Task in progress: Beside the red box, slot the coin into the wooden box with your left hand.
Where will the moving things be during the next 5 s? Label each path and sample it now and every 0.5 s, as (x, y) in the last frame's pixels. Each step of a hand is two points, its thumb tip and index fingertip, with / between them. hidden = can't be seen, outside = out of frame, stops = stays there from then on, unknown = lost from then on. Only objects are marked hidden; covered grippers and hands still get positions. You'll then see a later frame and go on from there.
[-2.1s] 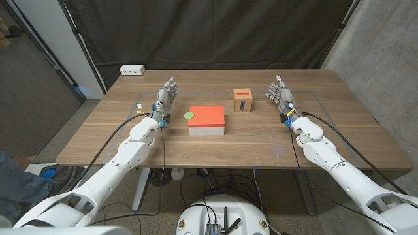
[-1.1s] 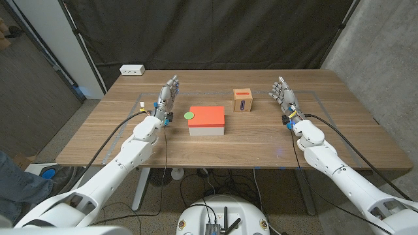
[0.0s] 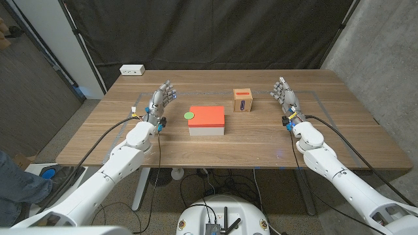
left robot hand: (168, 81)/(172, 86) (164, 84)/(167, 89) (163, 86)/(167, 92) (165, 91)/(165, 99) (167, 97)/(164, 106) (167, 102)/(163, 111) (168, 107)/(161, 114) (168, 108)/(169, 112) (170, 108)/(172, 112) (175, 109)/(177, 116) (177, 111)/(180, 118)

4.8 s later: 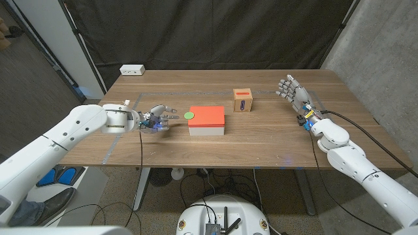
left robot hand: (176, 111)/(179, 117) (179, 111)/(182, 118) (183, 112)/(185, 118) (186, 114)/(187, 118) (187, 115)/(187, 119) (187, 115)/(188, 119) (187, 116)/(187, 119) (184, 118)/(185, 120) (184, 118)/(185, 120) (184, 115)/(185, 117) (184, 111)/(186, 113)
right robot hand: (288, 76)/(281, 81) (289, 78)/(282, 83) (291, 79)/(283, 84) (292, 78)/(284, 84) (292, 79)/(284, 84) (292, 80)/(285, 85) (293, 81)/(285, 87) (292, 82)/(285, 88) (293, 86)/(286, 92) stops

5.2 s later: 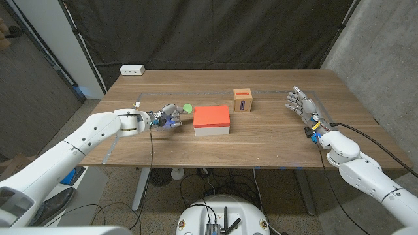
green coin: (187, 108) (189, 108) (189, 106) (191, 97) (195, 87) (201, 79) (211, 71) (218, 65) hidden hidden hidden
left robot hand: (185, 110)/(187, 112) (186, 109)/(188, 112) (187, 108)/(189, 110) (187, 98)/(189, 100) (191, 88)/(193, 90) (197, 79)/(199, 82) (207, 71)/(209, 74) (216, 64)/(217, 68) (222, 66)/(222, 69) (228, 69)/(227, 71) (233, 72)/(232, 74)
right robot hand: (295, 87)/(289, 93) (295, 89)/(289, 94) (295, 89)/(289, 95) (297, 91)/(291, 97) (298, 92)/(292, 98) (299, 94)/(293, 99) (300, 95)/(293, 99) stops

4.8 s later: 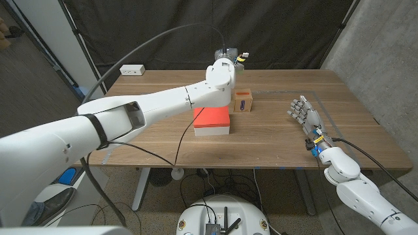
left robot hand: (231, 70)/(230, 72) (236, 75)/(235, 76) (237, 78)/(236, 78) (238, 80)/(237, 80) (238, 82)/(237, 82) (239, 83)/(238, 83) (240, 85)/(238, 84) (240, 86)/(239, 85) (241, 87)/(240, 86) stops

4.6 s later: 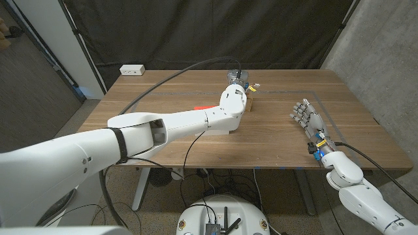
left robot hand: (242, 89)/(240, 87) (242, 89)/(240, 88) (242, 90)/(240, 89) (242, 91)/(240, 89) (242, 91)/(240, 89) (242, 91)/(240, 89) (243, 89)/(239, 86) (243, 84)/(237, 80) (238, 76)/(231, 73) (225, 76)/(219, 70) (214, 84)/(205, 72)
right robot hand: (304, 99)/(297, 104) (304, 99)/(297, 104) (303, 100)/(296, 104) (303, 100)/(296, 104) (302, 99)/(295, 103) (301, 98)/(294, 102) (301, 97)/(293, 101) (299, 95)/(292, 99) (295, 92)/(289, 95) (287, 89)/(283, 93) (279, 87)/(275, 91)

